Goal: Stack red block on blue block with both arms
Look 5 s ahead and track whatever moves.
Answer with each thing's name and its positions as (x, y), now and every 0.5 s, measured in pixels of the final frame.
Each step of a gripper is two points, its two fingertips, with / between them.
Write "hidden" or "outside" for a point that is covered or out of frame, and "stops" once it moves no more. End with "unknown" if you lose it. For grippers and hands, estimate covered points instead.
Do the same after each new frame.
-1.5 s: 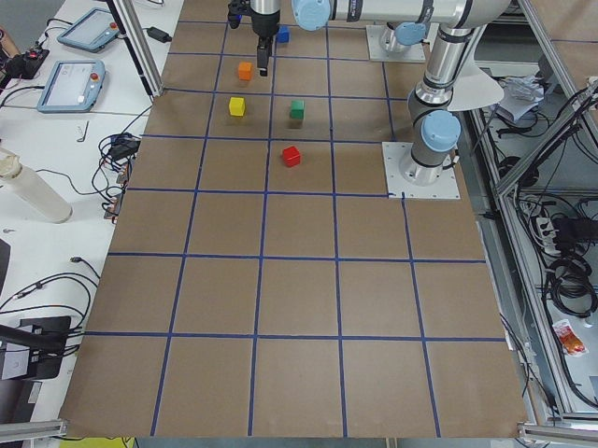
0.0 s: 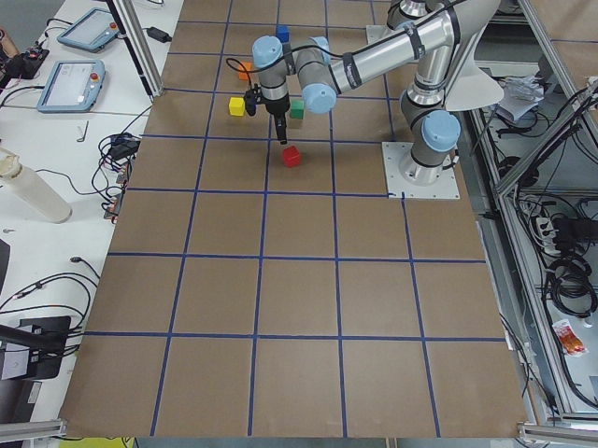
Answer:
red block: (291, 156) (289, 153) (287, 150) (286, 148) (277, 113) (271, 89) stops
robot's left gripper: (284, 144)/(283, 125) (286, 162)/(284, 143) (294, 163)/(290, 148) (290, 153)/(287, 143) (273, 107)/(275, 97) (273, 92)/(277, 83) (273, 91)/(276, 83) (269, 90)/(274, 75) (258, 93)/(265, 76) (270, 79)/(276, 60) (273, 77)/(276, 58)

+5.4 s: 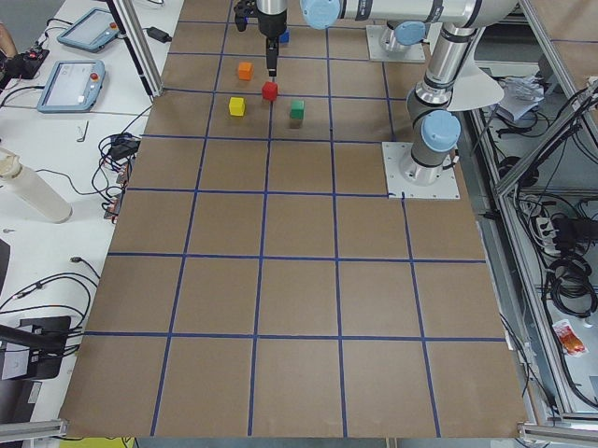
red block: (270, 91) (270, 91) (270, 91) (270, 91) (270, 91) (270, 91) (270, 91) (270, 91) (269, 84) (265, 58) (263, 42)
robot's right gripper: outside (280, 7)/outside (267, 31)/(275, 20) (265, 59)/(274, 47) (265, 76)/(273, 64) (265, 86)/(274, 75) (268, 93)/(277, 82) (270, 96)/(277, 85) (272, 96)/(277, 90) (267, 73)/(271, 67) (267, 33)/(270, 28)

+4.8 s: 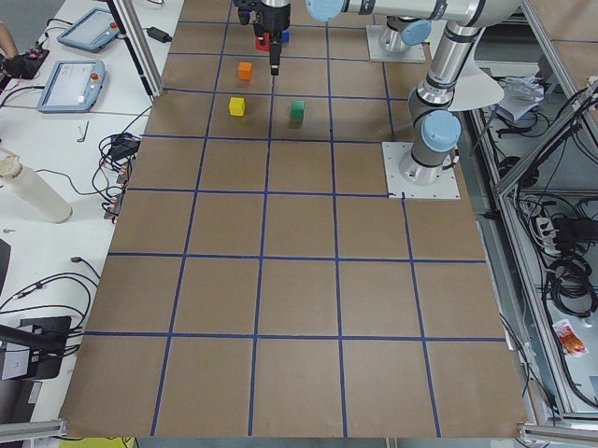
red block: (263, 42) hidden hidden hidden hidden (281, 24) stops
robot's right gripper: (266, 46)/(270, 40) (272, 17)/(274, 11) (281, 13)/(281, 6) (282, 21)/(281, 14) (284, 25)/(284, 18) (285, 27)/(285, 21) (284, 27)/(284, 20) (285, 27)/(284, 20) (286, 28)/(285, 21) (287, 29)/(286, 23) (286, 27)/(285, 16)

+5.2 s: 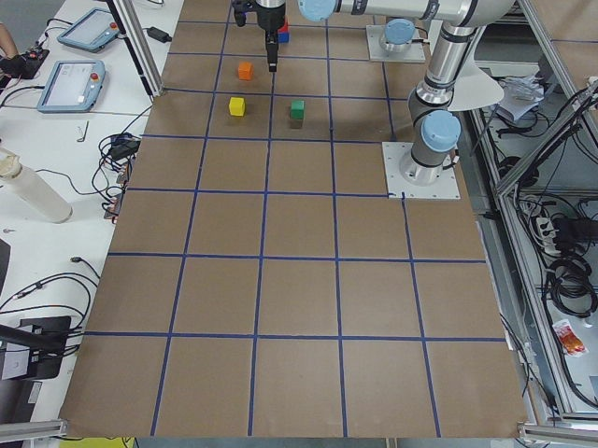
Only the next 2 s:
robot's right gripper: (285, 22)/(284, 11) (284, 10)/outside outside (283, 1)/outside outside

